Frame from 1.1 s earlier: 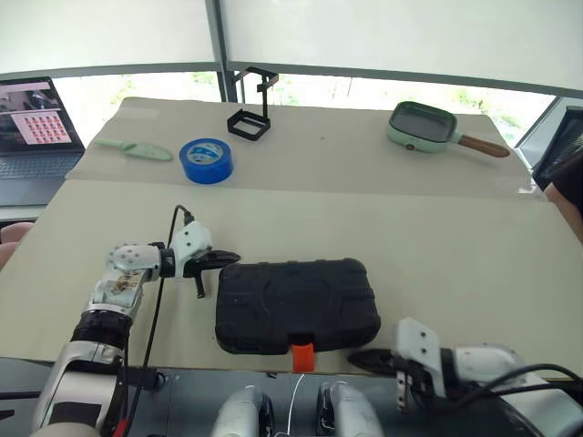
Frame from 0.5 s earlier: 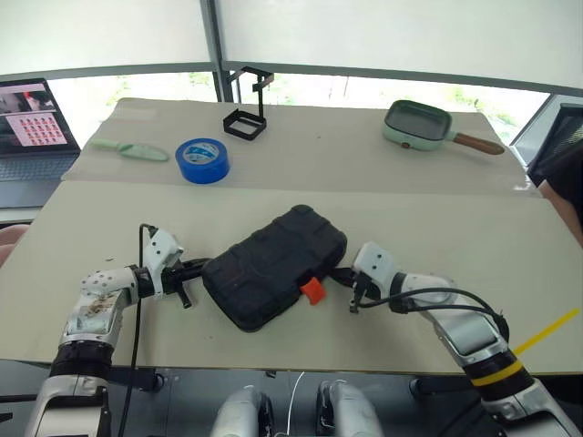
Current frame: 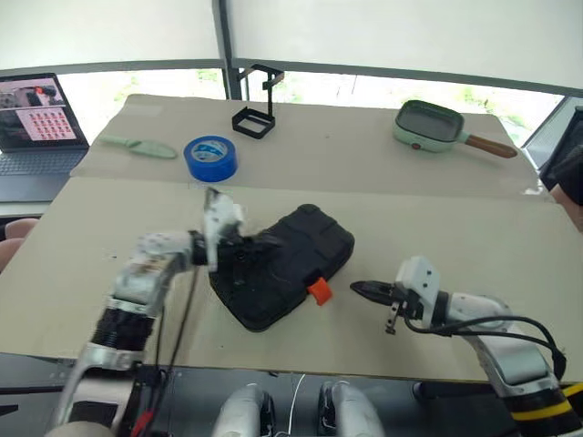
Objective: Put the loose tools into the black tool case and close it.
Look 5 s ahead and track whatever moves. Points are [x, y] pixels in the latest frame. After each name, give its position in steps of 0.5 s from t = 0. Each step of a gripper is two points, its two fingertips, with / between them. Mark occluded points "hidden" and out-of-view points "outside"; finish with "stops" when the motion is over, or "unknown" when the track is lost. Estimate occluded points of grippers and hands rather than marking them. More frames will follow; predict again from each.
black tool case with orange latch: [281, 268] [279, 270] [276, 270] [274, 270] [275, 270] [273, 270] stops
left gripper: [281, 240]/[281, 244] [300, 258]/[300, 260] [294, 257]/[294, 260] [291, 255]/[291, 258] [291, 256]/[291, 259] [290, 256]/[290, 259] [290, 258]/[290, 260] [291, 259]/[291, 262] [288, 257]/[288, 260] [234, 259]/[243, 273] [159, 264]/[180, 294]
right gripper: [350, 285]/[350, 288] [327, 308]/[327, 311] [305, 304]/[305, 306] [297, 304]/[297, 307] [311, 299]/[310, 302] [304, 285]/[304, 287] [307, 276]/[307, 279] [318, 297]/[318, 300] [305, 291]/[305, 294] [341, 279]/[335, 297] [393, 261]/[377, 301]

